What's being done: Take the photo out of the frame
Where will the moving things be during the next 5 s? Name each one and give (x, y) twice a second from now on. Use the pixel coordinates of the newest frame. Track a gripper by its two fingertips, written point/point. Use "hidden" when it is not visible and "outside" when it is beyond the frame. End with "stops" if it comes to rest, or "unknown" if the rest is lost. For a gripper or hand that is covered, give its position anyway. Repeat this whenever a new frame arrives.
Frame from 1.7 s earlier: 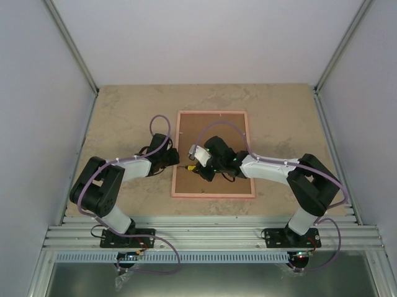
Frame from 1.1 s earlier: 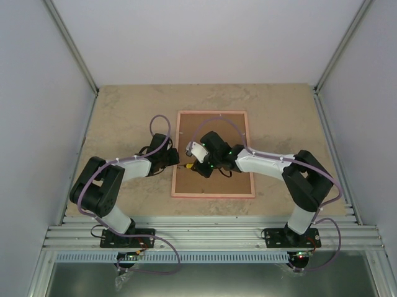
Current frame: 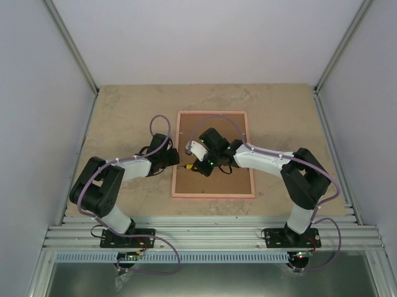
yellow-handled screwdriver: (189, 166) (189, 172) (189, 178) (190, 179) (191, 176) (192, 173) (193, 171) (192, 171) (194, 165) (198, 154) (200, 143)
robot's right gripper: (192, 170)/(194, 167) (192, 171)/(194, 168) (192, 180)/(194, 176) (194, 179)/(195, 176) (194, 176)/(195, 172) (197, 174)/(199, 171) (195, 174)/(196, 171) (195, 174)/(197, 171) (196, 173)/(198, 170) (205, 157)/(207, 155) (203, 147)/(205, 144)

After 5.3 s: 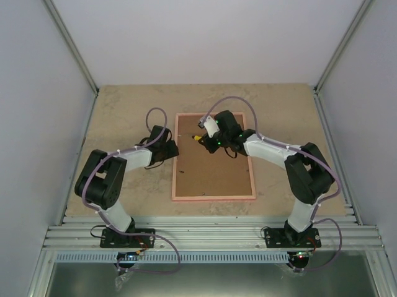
yellow-handled screwdriver: (197, 138) (192, 137) (191, 139) (190, 140) (190, 138) (191, 136) (192, 136) (191, 139) (191, 140) (194, 140) (205, 139)
robot's left gripper: (168, 152)/(177, 148) (174, 146)/(177, 145) stops
robot's right gripper: (199, 141)/(202, 139) (194, 140)/(197, 138) (192, 142)/(195, 140) (192, 143)/(195, 140) (192, 141)/(195, 139) (193, 140)/(195, 138) (194, 137)/(197, 135) (191, 140)/(194, 138) (194, 143)/(196, 141) (195, 143)/(198, 141) (208, 143)/(210, 141)

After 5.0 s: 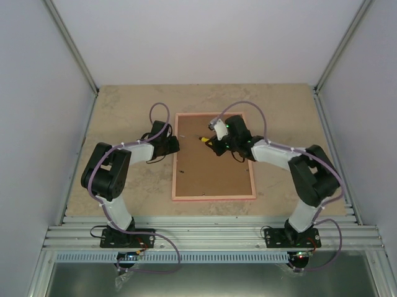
pink wooden picture frame: (212, 157) (208, 154) (202, 156) (198, 157) (198, 157) (199, 157) (203, 154) (207, 151) (212, 152) (217, 157) (217, 157)
yellow-handled screwdriver: (204, 140) (222, 141) (227, 138) (229, 136) (229, 136) (228, 137) (227, 137) (227, 137) (225, 137) (217, 140) (201, 147)
robot's left gripper: (175, 146)/(178, 145) (169, 150)/(172, 149) (166, 165)/(167, 163) (150, 157)/(163, 147) (153, 122)/(170, 123) (154, 123)/(168, 126) (160, 127)/(167, 128) (162, 131)/(166, 131) (162, 150)/(167, 150) (164, 165)/(169, 164) (161, 162)/(170, 160)
robot's right gripper: (206, 143)/(209, 141) (224, 147)/(227, 145) (230, 142)/(233, 141) (229, 141)/(233, 140) (229, 141)/(233, 139) (228, 141)/(232, 140) (228, 142)/(231, 140) (228, 142)/(231, 140) (227, 142)/(231, 140) (219, 144)/(222, 142) (203, 151)/(206, 149)

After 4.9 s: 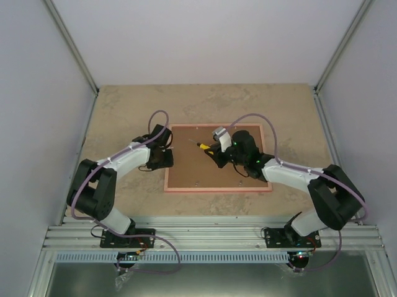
pink wooden picture frame: (217, 157) (218, 157) (222, 156) (225, 158) stops
yellow-handled screwdriver: (203, 147) (196, 148) (192, 147) (193, 148) (192, 148) (191, 148) (191, 149) (193, 149) (195, 150) (191, 152) (192, 153)
robot's left gripper: (161, 164)/(170, 163) (166, 155)/(173, 153) (173, 154)/(176, 153) (176, 155)/(178, 154) stops
robot's right gripper: (205, 151)/(208, 148) (198, 152)/(200, 150) (195, 151)/(197, 148) (194, 150)/(197, 148) (194, 151)/(196, 149) (193, 151)/(195, 149) (193, 153)/(195, 150) (195, 153)/(198, 150) (197, 153)/(200, 150) (194, 155)/(196, 152) (195, 156)/(197, 153)

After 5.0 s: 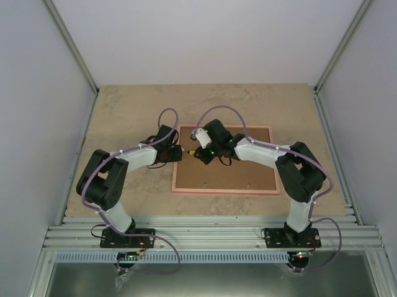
pink wooden picture frame: (226, 160) (226, 160) (226, 159) (222, 157) (214, 156) (207, 155) (207, 155) (207, 155) (208, 154) (210, 154) (212, 156)
yellow-handled screwdriver: (192, 153) (194, 150) (203, 148) (217, 144) (220, 141) (223, 139) (224, 138) (224, 138) (224, 138) (224, 139) (219, 141)
robot's left gripper: (176, 155)/(178, 155) (176, 155)/(178, 155) (176, 155)/(178, 155) (173, 159)/(176, 158) (166, 174)/(168, 172) (160, 169)/(171, 161) (151, 137)/(167, 137) (151, 141)/(165, 142) (156, 141)/(167, 141) (160, 152)/(167, 150) (164, 168)/(171, 165)
robot's right gripper: (195, 155)/(197, 153) (197, 153)/(199, 151) (202, 152)/(205, 150) (219, 148)/(222, 146) (223, 145)/(227, 143) (225, 143)/(228, 141) (225, 143)/(229, 142) (225, 143)/(229, 141) (225, 143)/(228, 142) (225, 144)/(228, 142) (222, 146)/(225, 144)

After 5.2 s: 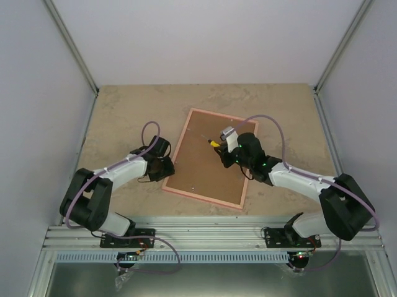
yellow-handled screwdriver: (213, 144) (203, 153) (194, 162) (194, 163) (193, 163) (192, 165) (192, 166) (194, 165) (196, 164) (202, 156) (207, 152)
robot's left gripper: (166, 174)/(172, 171) (164, 169)/(172, 166) (169, 168)/(176, 167) (174, 169)/(178, 168) (174, 169)/(177, 168) (174, 169)/(177, 168) (174, 169)/(177, 168) (173, 169)/(177, 168) (173, 169)/(176, 168) (173, 174)/(178, 173) (170, 151)/(180, 148)
robot's right gripper: (215, 148)/(218, 146) (200, 160)/(202, 157) (196, 165)/(198, 163) (195, 166)/(198, 163) (195, 166)/(197, 164) (195, 168)/(197, 165) (195, 169)/(197, 166) (197, 168)/(199, 166) (199, 167)/(201, 164) (206, 159)/(209, 156) (209, 155)/(212, 153)

